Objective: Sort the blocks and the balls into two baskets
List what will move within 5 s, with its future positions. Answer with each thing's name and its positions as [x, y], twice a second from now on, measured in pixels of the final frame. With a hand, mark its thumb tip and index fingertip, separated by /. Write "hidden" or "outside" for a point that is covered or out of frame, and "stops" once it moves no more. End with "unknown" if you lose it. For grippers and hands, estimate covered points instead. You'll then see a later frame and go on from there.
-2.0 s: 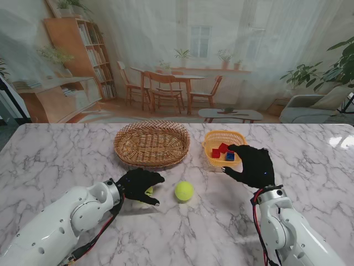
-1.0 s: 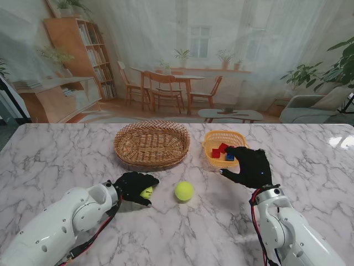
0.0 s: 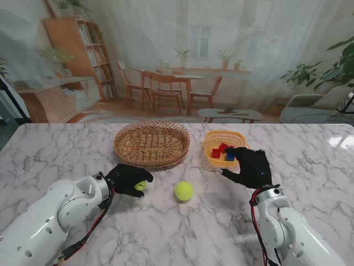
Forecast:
yellow tennis ball: [138, 182] [140, 156] [139, 142] [141, 141] [139, 145] [131, 149] [131, 143] [134, 140] stops
left black-gloved robot hand: [143, 196]/[150, 181] [145, 169]/[152, 154] [145, 153]/[150, 139] [148, 151]/[151, 138] [150, 154]/[153, 137] [149, 147]/[154, 130] [161, 158]/[170, 139] [174, 175]/[187, 155] [183, 193]/[197, 174] [183, 202]/[197, 184] [184, 204]/[197, 187]

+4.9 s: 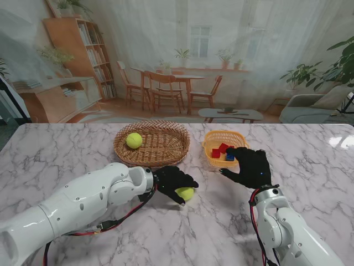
yellow tennis ball: [184, 191] [184, 191] [182, 182] [177, 166] [165, 151] [160, 146] [153, 146] [149, 146] stops
left black-gloved robot hand: [184, 204]/[197, 186] [183, 203]/[196, 189] [181, 195]/[193, 181] [178, 179]/[189, 165] [168, 163]/[175, 148] [164, 157]/[170, 142] [163, 152]/[169, 136] [165, 144]/[169, 127] [166, 138]/[169, 121] [168, 143]/[171, 124] [166, 153]/[167, 137]
right black-gloved robot hand: [220, 170]/[226, 150] [220, 170]/[226, 150] [219, 170]/[226, 150] [219, 170]/[226, 150] [219, 170]/[226, 150] [218, 170]/[224, 151] [218, 171]/[223, 151] [217, 171]/[223, 151] [216, 170]/[221, 151] [210, 167]/[214, 148] [203, 166]/[206, 148]

